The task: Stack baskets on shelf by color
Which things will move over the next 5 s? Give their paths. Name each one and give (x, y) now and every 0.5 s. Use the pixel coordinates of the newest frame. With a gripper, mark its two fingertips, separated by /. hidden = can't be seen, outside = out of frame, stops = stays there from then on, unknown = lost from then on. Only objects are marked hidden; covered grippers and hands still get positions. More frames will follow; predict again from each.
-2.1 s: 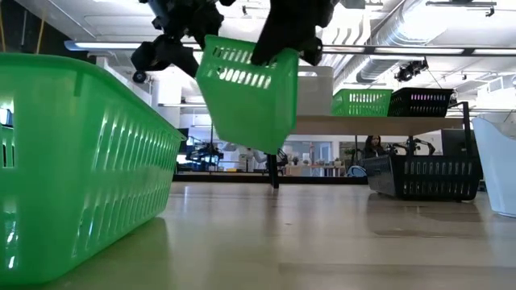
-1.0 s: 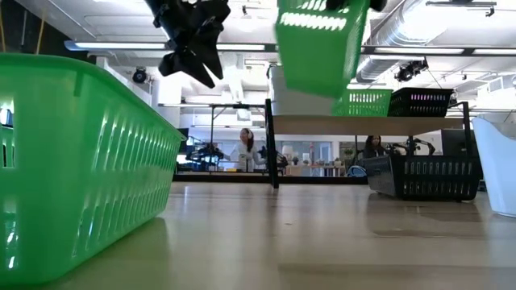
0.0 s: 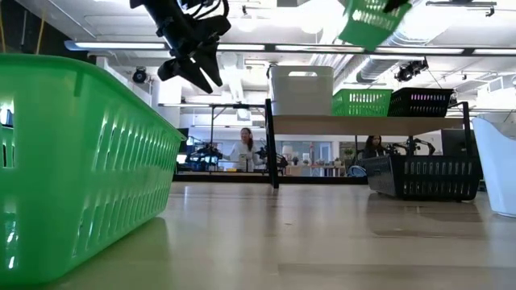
green slotted plastic basket: (374, 16) (366, 46) (361, 67) (360, 83) (360, 90) (361, 97) (362, 101) stops
robot's left gripper: (211, 92)/(219, 87) (211, 92)/(219, 87) (211, 92)/(219, 87) (211, 93)/(218, 87) (211, 93)/(219, 87) (211, 93)/(219, 87) (211, 92)/(218, 88) (212, 92)/(218, 88) (212, 92)/(218, 88) (200, 90)/(205, 86) (198, 77)/(202, 72)
robot's right gripper: (385, 13)/(385, 13) (382, 39)/(382, 39) (373, 62)/(373, 62) (370, 81)/(370, 81) (372, 86)/(371, 86) (379, 83)/(376, 84) (381, 52)/(384, 58) (405, 45)/(414, 52) (420, 34)/(424, 44) (431, 58)/(425, 68) (435, 98)/(422, 101)

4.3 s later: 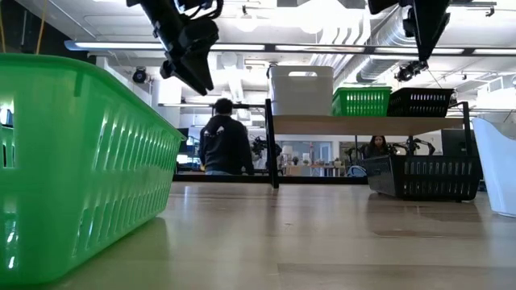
black slotted plastic basket: (422, 176) (422, 176) (422, 176) (422, 177) (432, 176) (412, 112) (389, 48) (386, 12) (397, 7) (405, 20) (414, 43)
robot's left gripper: (205, 94)/(210, 91) (198, 79)/(203, 74) stops
robot's right gripper: (427, 47)/(426, 59) (434, 82)/(424, 89) (437, 120)/(425, 121) (441, 167)/(432, 164) (432, 172)/(431, 172) (411, 85)/(411, 85) outside outside outside (413, 16)/(413, 16) (426, 37)/(426, 37)

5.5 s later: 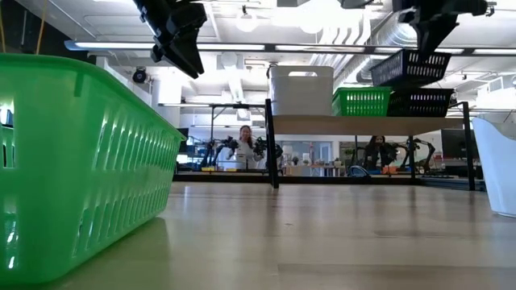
black slotted plastic basket: (410, 69) (413, 82) (415, 86) (417, 89) (418, 95) (418, 101) stops
green slotted plastic basket: (69, 164) (69, 164) (69, 164) (69, 164) (69, 164) (69, 164) (69, 164) (69, 164) (69, 164) (69, 164) (80, 158)
robot's left gripper: (196, 78)/(201, 74) (196, 78)/(201, 75) (196, 78)/(201, 75) (196, 78)/(201, 75) (196, 78)/(201, 75) (197, 77)/(202, 73) (172, 75)/(175, 66) (116, 70)/(124, 58) (67, 50)/(87, 37) (24, 82)/(56, 67) outside/(28, 133)
robot's right gripper: (423, 62)/(423, 62) (421, 76)/(421, 76) (420, 79)/(420, 79) (422, 79)/(419, 79) (415, 69)/(412, 69) (412, 67)/(411, 67) (397, 45)/(402, 48) (371, 11)/(376, 18) (374, 5)/(375, 13) (374, 12)/(374, 19) (380, 11)/(378, 19)

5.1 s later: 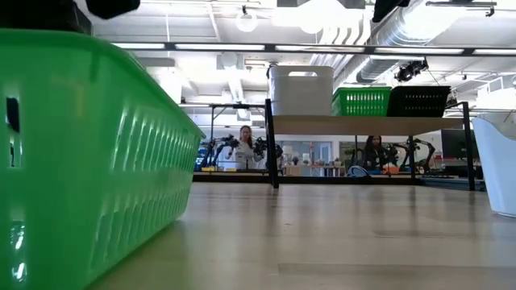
green slotted plastic basket: (82, 157) (78, 156) (238, 34) (298, 34) (298, 43) (298, 50) (304, 63) (312, 79) (335, 75) (369, 81) (393, 45)
robot's left gripper: outside/(25, 134) (13, 173)/(33, 167) (206, 72)/(207, 72) (265, 54)/(266, 54) (255, 70)/(255, 69) (255, 70)/(255, 70) (253, 71)/(256, 70) (249, 78)/(261, 70) (246, 78)/(257, 70) (237, 60)/(244, 54) (222, 57)/(227, 53)
robot's right gripper: (379, 11)/(378, 19) (381, 9)/(380, 17) outside outside outside (329, 24)/(313, 35) (326, 39)/(325, 40) (343, 50)/(343, 50) (355, 47)/(355, 47) (378, 56)/(378, 56) (405, 11)/(405, 11)

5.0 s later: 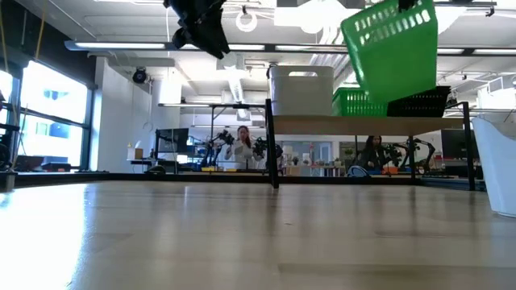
green slotted plastic basket: (393, 45) (386, 19) (377, 22) (366, 45) (361, 68) (360, 85) (361, 92) (362, 98) stops
robot's left gripper: (222, 57)/(227, 53) (221, 59)/(227, 55) (228, 52)/(234, 48) (230, 49)/(237, 45) (230, 49)/(237, 45) (230, 49)/(236, 45) (230, 49)/(236, 45) (230, 49)/(236, 45) (231, 48)/(237, 44) (221, 58)/(226, 54) (220, 49)/(223, 43)
robot's right gripper: (405, 11)/(405, 11) outside (400, 9)/(400, 9) (385, 44)/(385, 44) (376, 63)/(376, 63) (373, 83)/(373, 83) (374, 84)/(373, 84) (379, 75)/(377, 75) (399, 56)/(398, 61) (429, 23)/(427, 34) outside

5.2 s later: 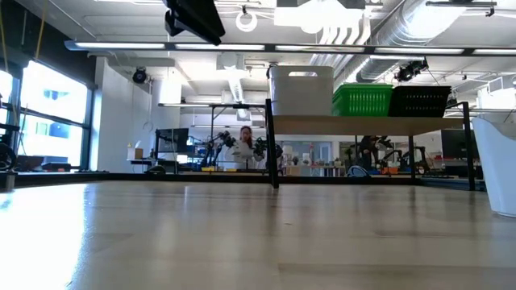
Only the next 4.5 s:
white plastic bin: (508, 164) (508, 164) (508, 164) (508, 164) (509, 164) (512, 161) (507, 132) (463, 62) (364, 9) (298, 5)
robot's left gripper: (219, 45)/(223, 38) (218, 42)/(222, 33) (218, 42)/(222, 33) (218, 42)/(222, 33) (218, 42)/(222, 33) (218, 42)/(222, 33) (218, 42)/(222, 33) (218, 52)/(224, 45) (215, 67)/(222, 62) (212, 73)/(218, 69)

